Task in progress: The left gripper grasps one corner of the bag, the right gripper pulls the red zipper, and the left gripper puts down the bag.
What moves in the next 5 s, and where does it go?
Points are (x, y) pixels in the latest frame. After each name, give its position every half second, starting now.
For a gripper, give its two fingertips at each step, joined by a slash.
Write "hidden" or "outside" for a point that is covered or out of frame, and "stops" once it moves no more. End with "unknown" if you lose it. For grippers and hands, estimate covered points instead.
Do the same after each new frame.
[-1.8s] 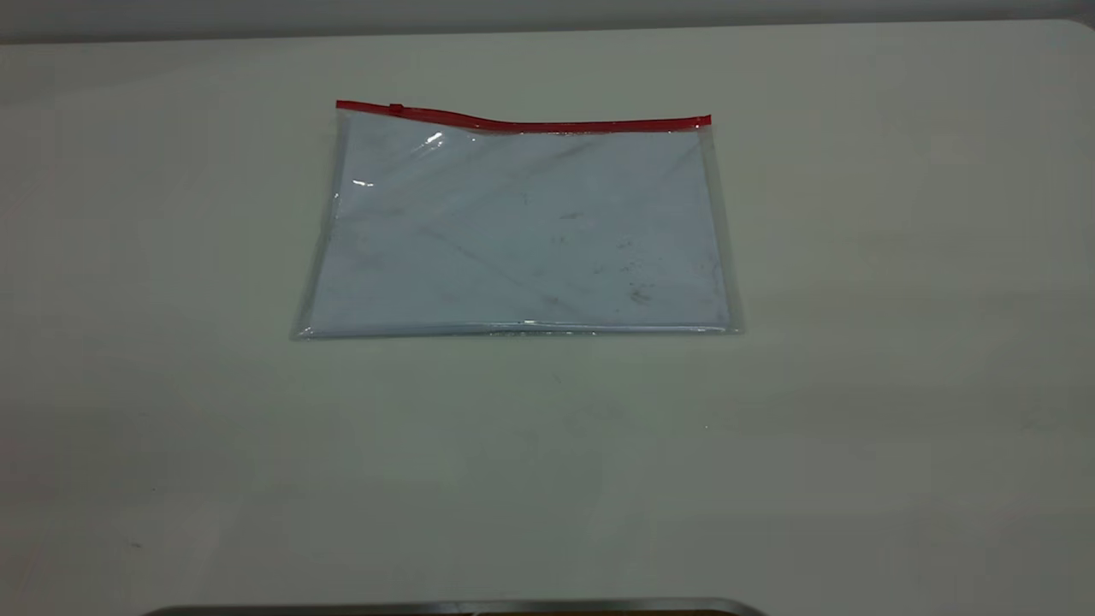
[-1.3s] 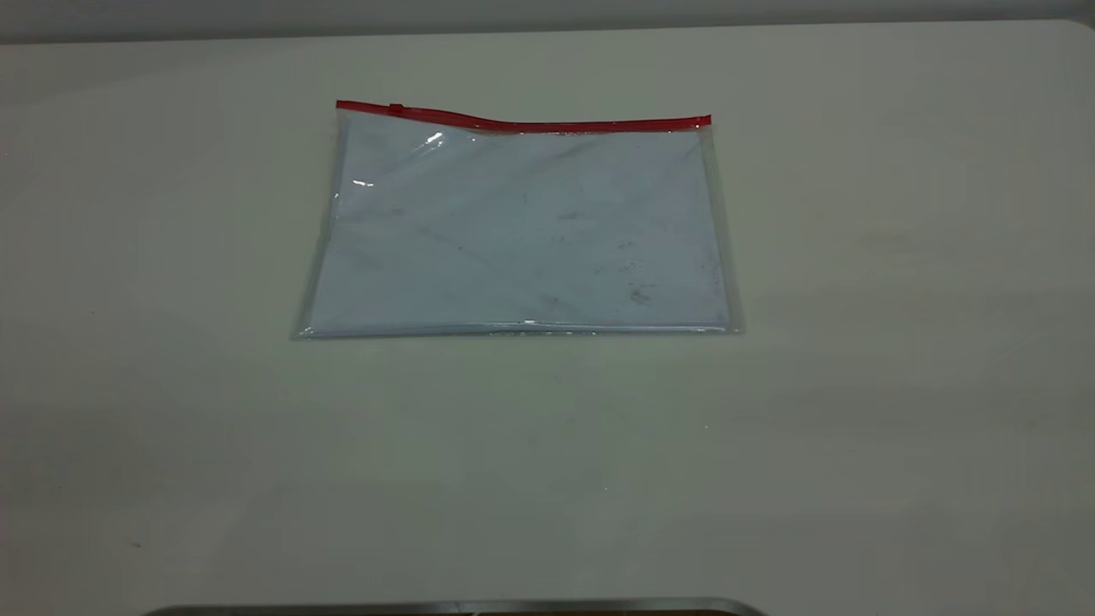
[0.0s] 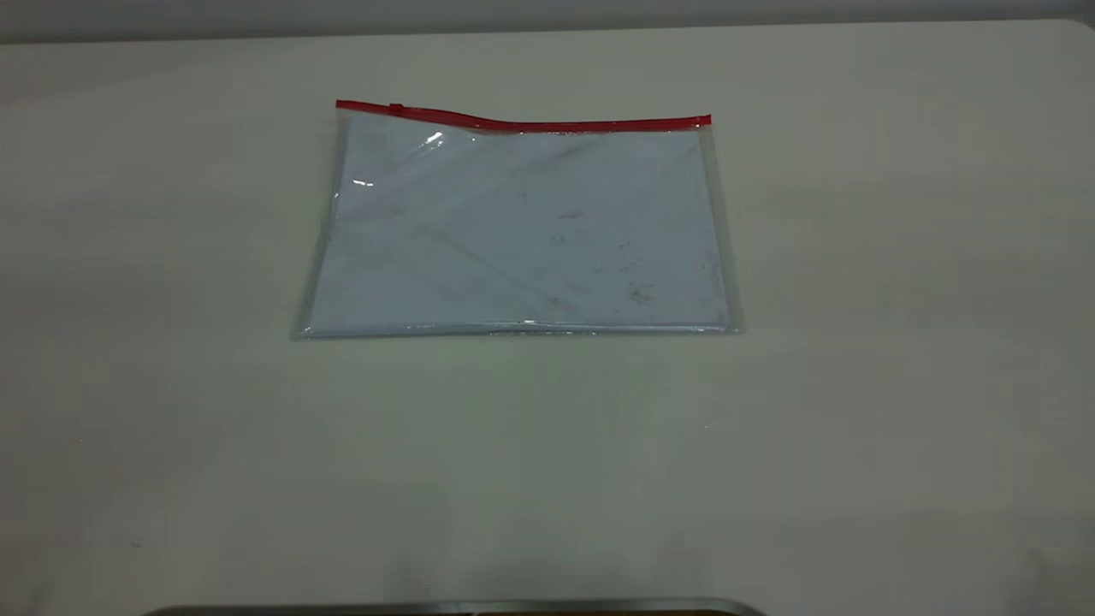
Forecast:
clear plastic bag with red zipper: (518, 228) (518, 228) (518, 228) (518, 228) (518, 228) (518, 228) (517, 225) (500, 207) (500, 245) (522, 292) (532, 302)
robot's left gripper: outside outside (76, 29)/(154, 38) (210, 105)/(269, 107) (311, 121)/(354, 112) (333, 152)/(373, 140) (368, 158)/(396, 145) (384, 114)/(386, 114) (396, 118)/(396, 121) (440, 143)/(440, 145) (451, 144)/(451, 147)
robot's right gripper: outside outside outside (686, 10)/(730, 9) (683, 34)/(727, 33) (681, 34)/(725, 33) (679, 34)/(723, 33) outside (533, 21)/(555, 19) (459, 67)/(485, 60) (464, 80)/(491, 73)

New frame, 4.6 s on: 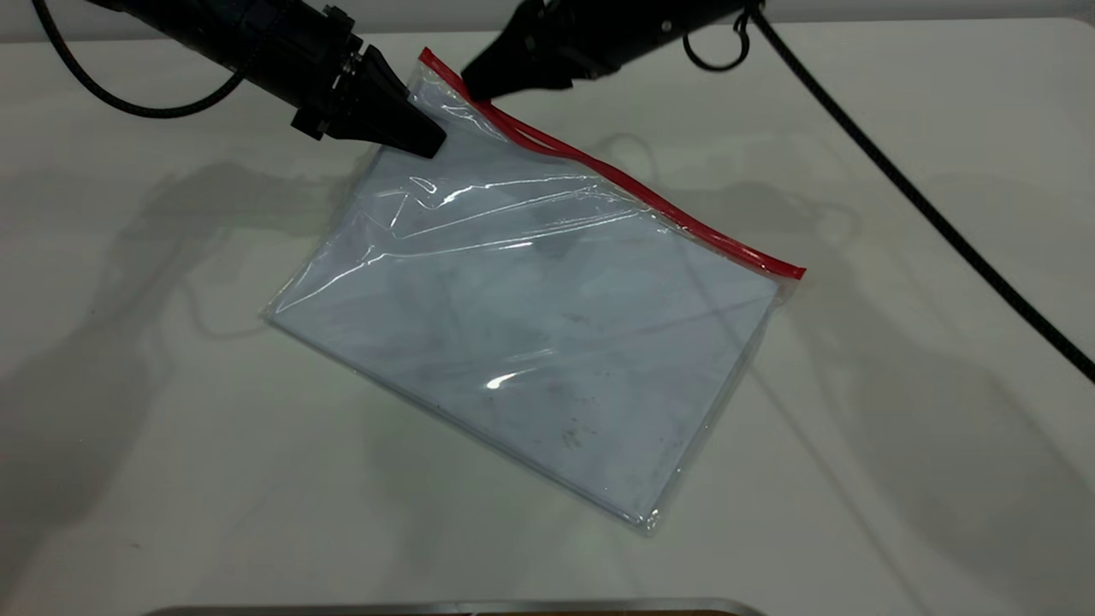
clear plastic bag with red zipper: (527, 301) (533, 303) (534, 303) (535, 302) (498, 267) (458, 223) (433, 192) (429, 191) (432, 199) (493, 256) (545, 310)
robot's left gripper: (445, 144)/(444, 147) (453, 141)/(453, 144) (454, 139)/(454, 142) (458, 132)/(458, 135) (435, 100)/(435, 102) (369, 20)/(369, 22) (364, 5)/(365, 6) (364, 2)/(364, 3) (364, 7)/(365, 8) (454, 110)/(456, 110) (417, 28)/(430, 12)
robot's right gripper: (464, 83)/(490, 77) (464, 82)/(491, 76) (469, 94)/(490, 89) (482, 100)/(484, 99) (493, 96)/(495, 96) (577, 126)/(578, 125) (654, 182)/(656, 181) (674, 205)/(676, 204) (675, 209)/(677, 208) (628, 10)/(644, 10) outside

